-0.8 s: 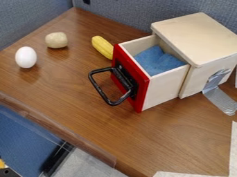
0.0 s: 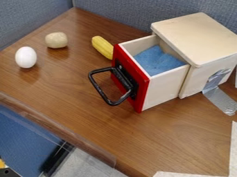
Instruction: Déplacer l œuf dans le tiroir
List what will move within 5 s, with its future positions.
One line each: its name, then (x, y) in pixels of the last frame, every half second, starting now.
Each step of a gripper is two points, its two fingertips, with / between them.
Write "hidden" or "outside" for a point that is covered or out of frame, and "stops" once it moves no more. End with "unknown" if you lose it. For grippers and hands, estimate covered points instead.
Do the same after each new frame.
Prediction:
white egg: (26, 57) (26, 57) (26, 57) (26, 57) (26, 57) (24, 57) (21, 57) (27, 47) (33, 3) (71, 2) (110, 7)
black robot gripper: outside outside (0, 45)/(28, 43) (7, 45)/(35, 43) (12, 47)/(40, 46) (9, 57)/(37, 57) (8, 63)/(35, 64) (14, 54)/(41, 53) (20, 11)/(49, 8) (57, 10)/(88, 9) (95, 15)/(126, 15)

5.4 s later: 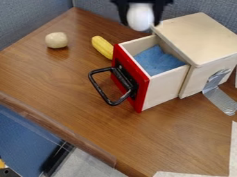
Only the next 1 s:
white egg: (140, 17) (153, 32) (145, 50)
black robot gripper: (125, 26)/(156, 26) (138, 36)/(168, 36) (134, 38)/(164, 38)

